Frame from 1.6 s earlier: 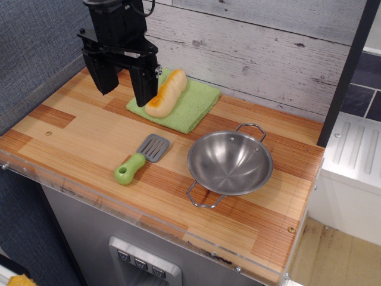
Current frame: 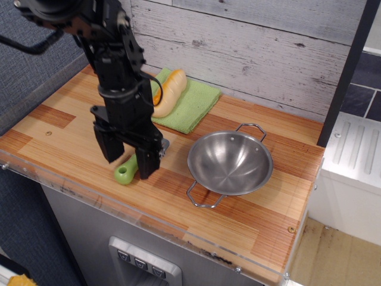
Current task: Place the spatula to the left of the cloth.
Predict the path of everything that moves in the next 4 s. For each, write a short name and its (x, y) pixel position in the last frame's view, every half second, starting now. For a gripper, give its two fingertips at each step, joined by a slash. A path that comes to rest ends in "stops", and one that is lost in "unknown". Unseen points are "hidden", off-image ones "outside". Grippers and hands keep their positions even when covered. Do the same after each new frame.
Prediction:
green-handled grey spatula: (143, 158) (146, 161) (145, 140) (136, 93) (125, 91) (118, 91) (111, 91) stops
black robot gripper: (114, 159)/(149, 175) (122, 168)/(147, 179) (124, 150)/(142, 158) (115, 102)/(134, 109) (106, 98)/(123, 104) (99, 96)/(117, 103) (91, 95)/(111, 101) (86, 94)/(118, 103) (88, 86)/(124, 94)

